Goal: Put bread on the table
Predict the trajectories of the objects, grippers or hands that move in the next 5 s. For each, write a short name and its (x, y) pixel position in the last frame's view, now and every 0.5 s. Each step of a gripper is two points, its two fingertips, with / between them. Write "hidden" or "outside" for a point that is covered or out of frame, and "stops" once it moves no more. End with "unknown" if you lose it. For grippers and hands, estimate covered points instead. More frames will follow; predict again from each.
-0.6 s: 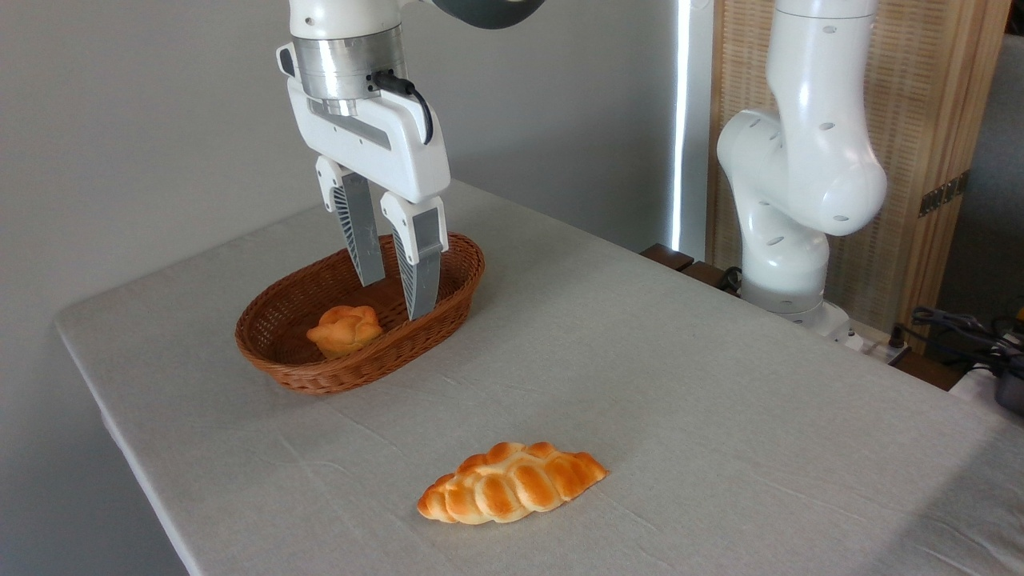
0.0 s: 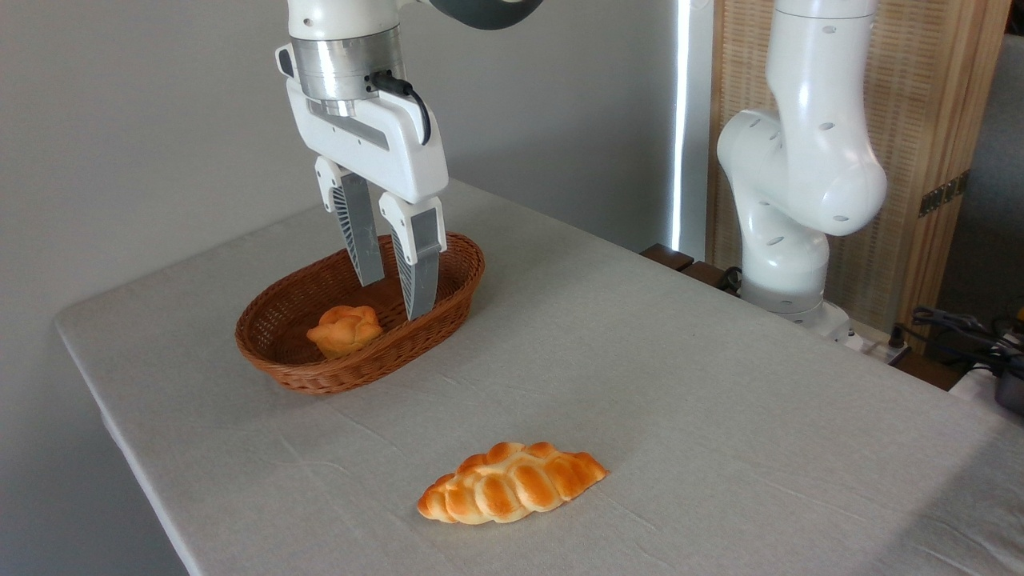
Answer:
robot gripper: (373, 282)/(421, 315) (373, 282)/(421, 316) (373, 283)/(422, 317) (373, 283)/(422, 317) (373, 283)/(422, 317) (373, 283)/(422, 317) (373, 283)/(422, 317) (372, 283)/(420, 317) (353, 272)/(389, 307) (341, 278)/(368, 311) (342, 300)/(366, 328)

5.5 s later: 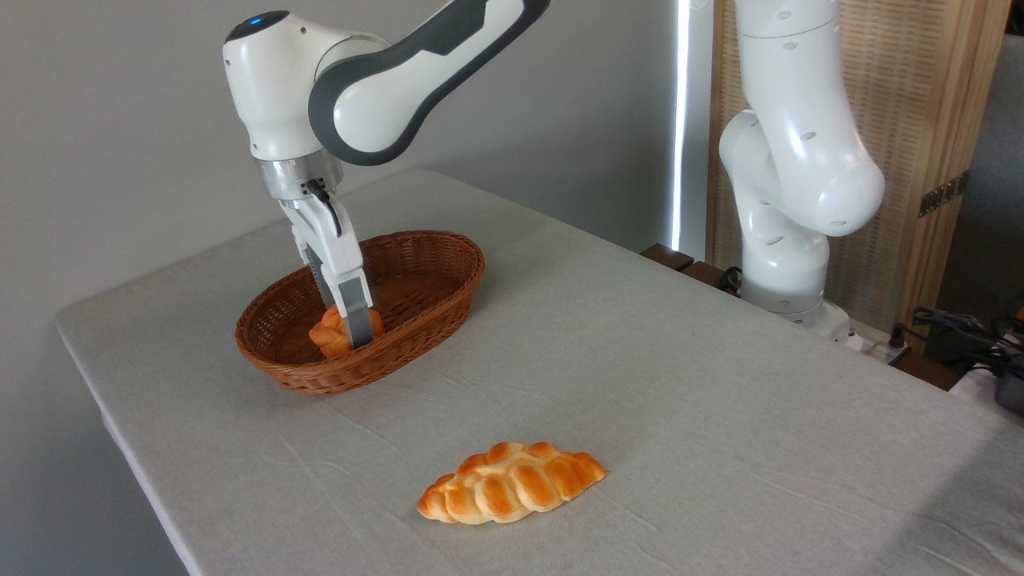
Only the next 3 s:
small round orange bread roll: (346, 333) (338, 314) (331, 296) (392, 301) (482, 387) (482, 402) (482, 402)
robot gripper: (342, 323)/(363, 346) (336, 301)/(352, 319) (330, 278)/(341, 293) (379, 280)/(405, 296) (456, 363)/(498, 389) (451, 371)/(504, 395) (362, 283)/(413, 315)

